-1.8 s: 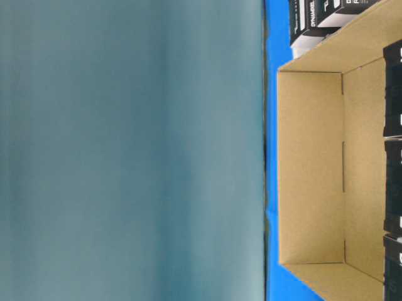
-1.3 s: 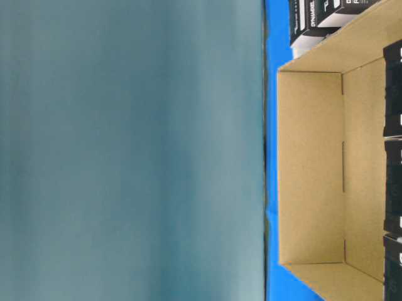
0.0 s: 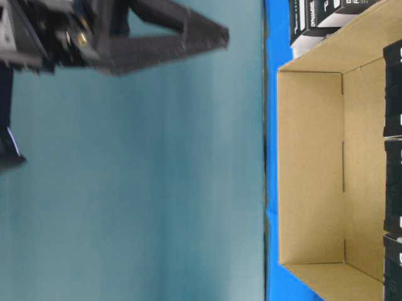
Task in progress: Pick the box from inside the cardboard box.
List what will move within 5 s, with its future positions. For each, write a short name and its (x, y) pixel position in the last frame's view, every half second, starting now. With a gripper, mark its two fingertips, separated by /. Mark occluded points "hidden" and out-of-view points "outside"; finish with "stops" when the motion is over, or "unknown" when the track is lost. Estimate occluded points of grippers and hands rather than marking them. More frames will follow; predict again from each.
small black Dynamixel box: (401, 89) (401, 89) (401, 89) (401, 89) (401, 89) (401, 89) (401, 90) (391, 92) (372, 97) (359, 99) (354, 100)
black robot gripper: (227, 36)/(223, 38) (270, 97)/(265, 98) (301, 111)/(296, 114) (340, 103)/(336, 106) (379, 95)/(377, 97) (401, 90)/(401, 92) (401, 88)/(401, 90) (383, 91)/(381, 93) (353, 97)/(349, 99) (331, 101)/(327, 103) (228, 100)/(224, 101)

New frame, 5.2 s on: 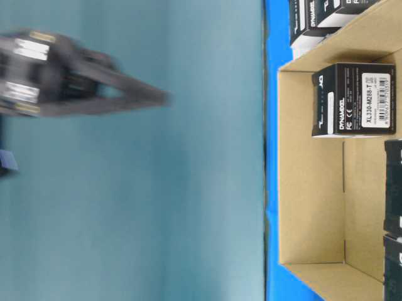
small black Dynamixel box: (354, 100) (354, 100) (354, 100) (354, 100) (354, 100) (354, 100) (352, 100) (348, 100) (343, 101) (203, 96) (88, 34)
black robot gripper: (169, 98)/(165, 100) (63, 64)/(60, 65) (124, 78)/(120, 80) (229, 89)/(223, 91) (292, 95)/(277, 101) (310, 98)/(287, 106) (324, 100)/(299, 108) (337, 102)/(312, 109) (351, 105)/(324, 110) (206, 100)/(192, 105) (87, 28)/(81, 36)

